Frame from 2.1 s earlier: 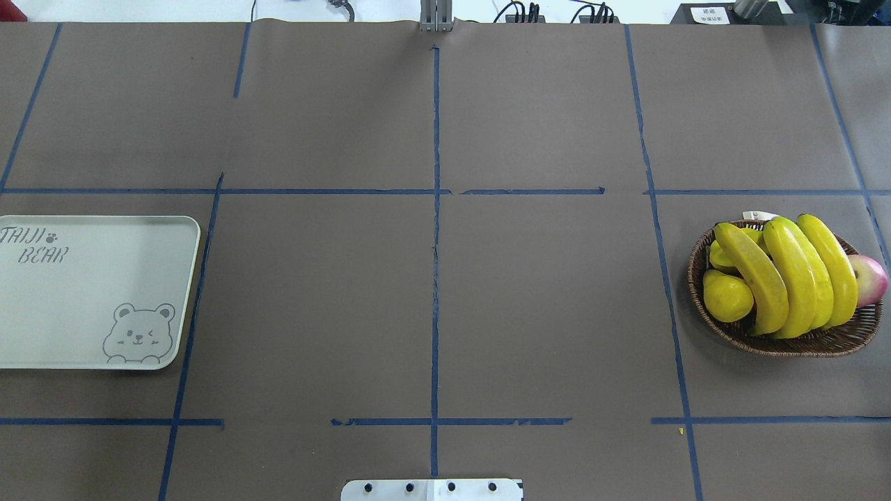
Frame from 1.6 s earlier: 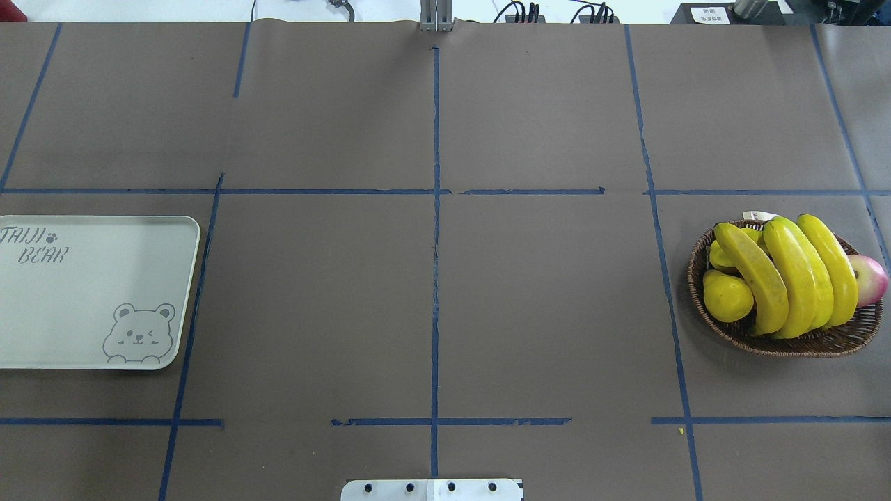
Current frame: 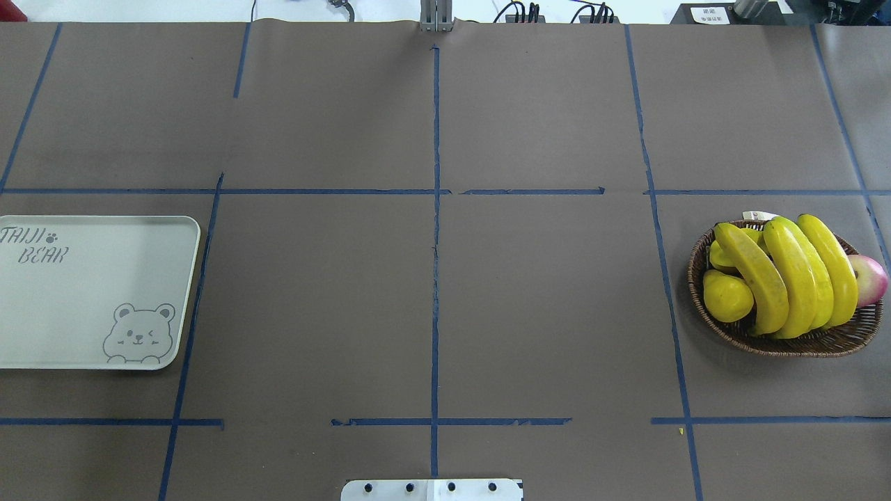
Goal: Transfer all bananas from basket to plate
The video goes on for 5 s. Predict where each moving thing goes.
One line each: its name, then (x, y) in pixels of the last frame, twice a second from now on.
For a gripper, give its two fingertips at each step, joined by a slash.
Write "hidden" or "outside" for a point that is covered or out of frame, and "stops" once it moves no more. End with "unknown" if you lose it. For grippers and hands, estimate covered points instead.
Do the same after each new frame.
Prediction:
robot's right gripper: outside outside outside (863, 194)/outside (785, 206)/(835, 195) (745, 237)/(791, 223) (729, 257)/(773, 241) (729, 263)/(770, 248) (728, 270)/(764, 256) (730, 273)/(763, 261) (739, 280)/(770, 267)

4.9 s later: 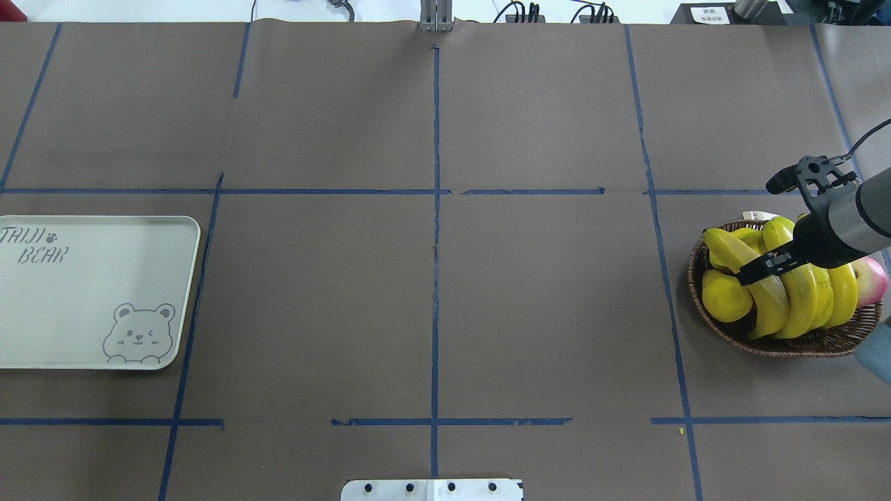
yellow banana: (755, 278) (755, 278) (751, 275) (734, 264) (718, 253) (643, 248) (550, 244) (489, 245) (467, 255) (443, 267) (439, 272)
robot's left gripper: outside outside outside outside outside outside (12, 171)/(55, 161) (207, 181)/(247, 156) (311, 189)/(345, 148) (380, 228)/(416, 187) (416, 251)/(452, 212)
robot's right gripper: (738, 279)/(770, 266) (740, 280)/(769, 269) (743, 280)/(762, 271) (748, 269)/(766, 262) (727, 249)/(744, 243) (597, 232)/(618, 229) (508, 239)/(532, 239) (480, 242)/(504, 244) (455, 253)/(480, 255) (433, 265)/(458, 266) (427, 269)/(452, 270)

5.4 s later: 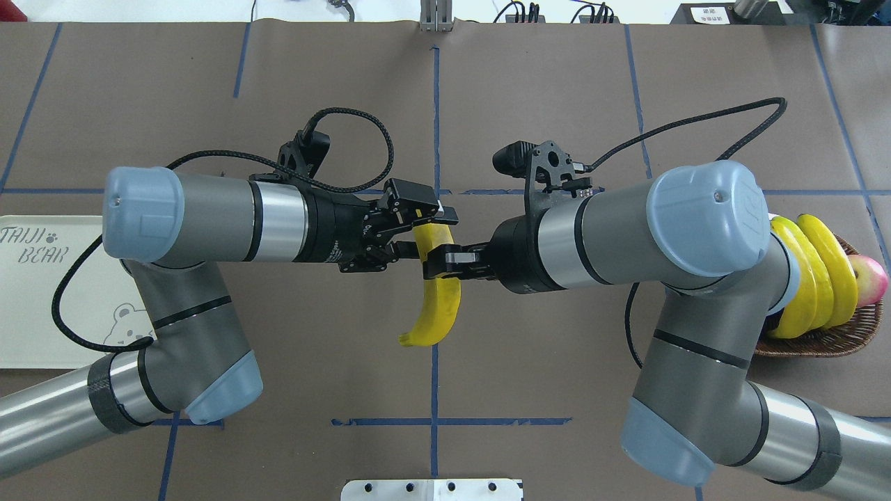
yellow banana: (437, 276) (439, 279) (429, 276) (361, 270) (234, 263) (107, 256) (22, 257) (11, 271) (18, 279) stops
robot's left gripper: (422, 250)/(454, 215) (433, 242)/(447, 228) (430, 241)/(444, 228) (366, 227)/(381, 216) (234, 215)/(251, 207) (84, 212)/(103, 210) (20, 231)/(40, 230) (5, 255)/(25, 252) (6, 259)/(27, 256) outside/(51, 249) (41, 224)/(94, 214)
robot's right gripper: (426, 271)/(451, 271) (423, 271)/(456, 271) (416, 269)/(473, 271) (422, 258)/(480, 261) (428, 248)/(486, 252) (441, 237)/(498, 243) (447, 232)/(504, 239) (449, 231)/(505, 237) (451, 231)/(507, 238) (475, 223)/(530, 231) (569, 216)/(626, 219)

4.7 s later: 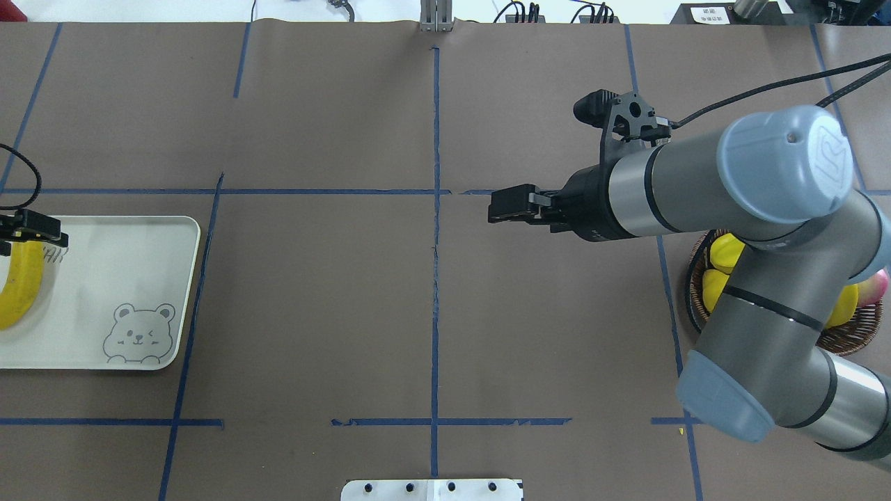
robot's left gripper: (8, 250)/(61, 242) (64, 214)/(117, 200) (182, 227)/(232, 206) (229, 240)/(278, 218) (236, 241)/(285, 219) stops
robot's right gripper: (493, 215)/(549, 224) (610, 228)/(668, 228) (706, 269)/(761, 264) (755, 272)/(812, 266) (784, 270)/(841, 266) (784, 275)/(836, 271) (773, 286)/(819, 281) (775, 291)/(821, 286) (777, 293)/(820, 288) (783, 294)/(809, 291) (789, 285)/(810, 284)

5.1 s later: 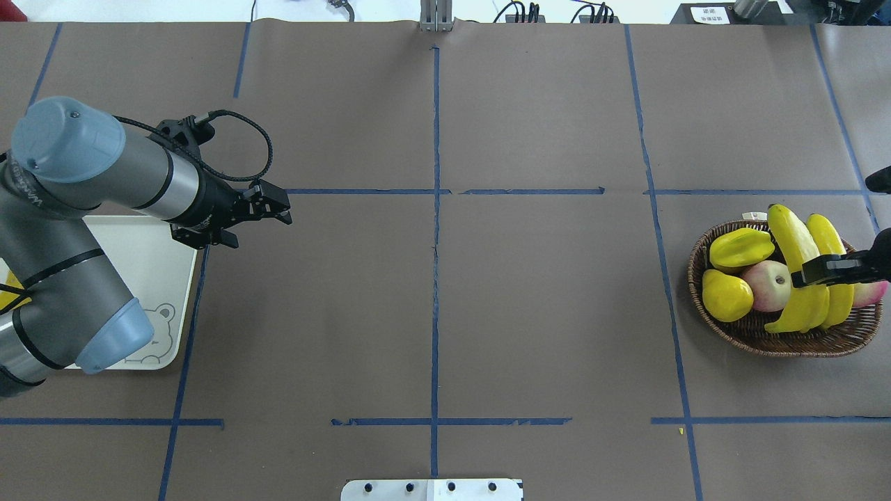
yellow banana: (798, 269) (724, 229) (619, 237) (510, 253) (434, 266) (431, 271) (433, 272) (404, 265) (309, 262) (150, 271) (93, 282)
robot's left gripper: (238, 241)/(287, 220) (248, 236)/(297, 214) (313, 226)/(355, 196) (360, 220)/(398, 184) (405, 235)/(443, 196) (421, 253)/(458, 217) (437, 244)/(451, 231) (428, 236)/(442, 223) (320, 226)/(335, 215) (162, 246)/(178, 240) (98, 263)/(116, 258)
robot's right gripper: (792, 281)/(812, 281) (733, 239)/(750, 238) (576, 227)/(595, 229) (461, 262)/(482, 264) (424, 281)/(447, 282) (421, 282)/(444, 283) (416, 281)/(453, 283) (410, 279)/(467, 282) (420, 264)/(477, 269) (442, 255)/(498, 262) (455, 245)/(510, 253)

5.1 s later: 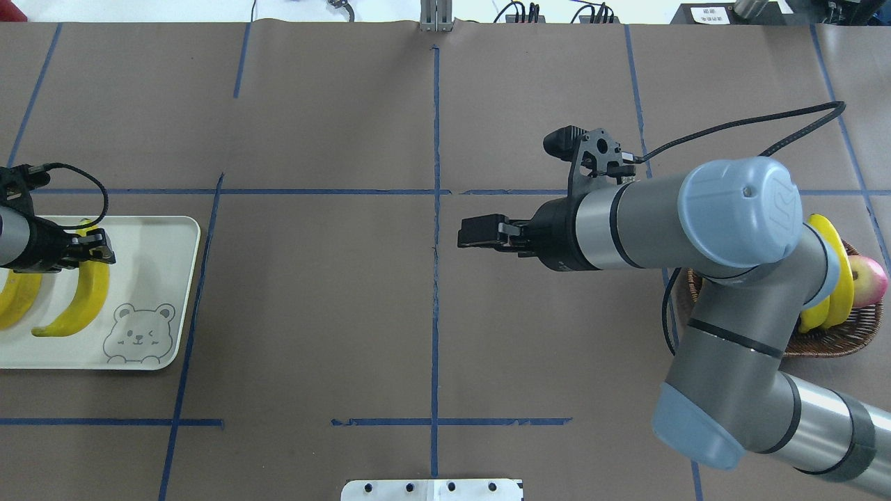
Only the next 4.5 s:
yellow banana: (85, 284) (66, 283) (52, 283) stops
robot's left gripper: (93, 263)/(111, 258) (62, 260)/(81, 256) (43, 256)/(88, 248) (59, 234)/(109, 221) (149, 220)/(194, 195) (187, 226)/(232, 200) (199, 226)/(244, 201) stops
robot's right gripper: (462, 238)/(518, 248) (536, 209)/(591, 216) (617, 200)/(671, 201) (689, 212)/(742, 209) (757, 234)/(814, 226) (787, 248)/(842, 240) (789, 257)/(832, 250) (787, 271)/(828, 264) (795, 279)/(829, 273) (797, 283)/(832, 277)

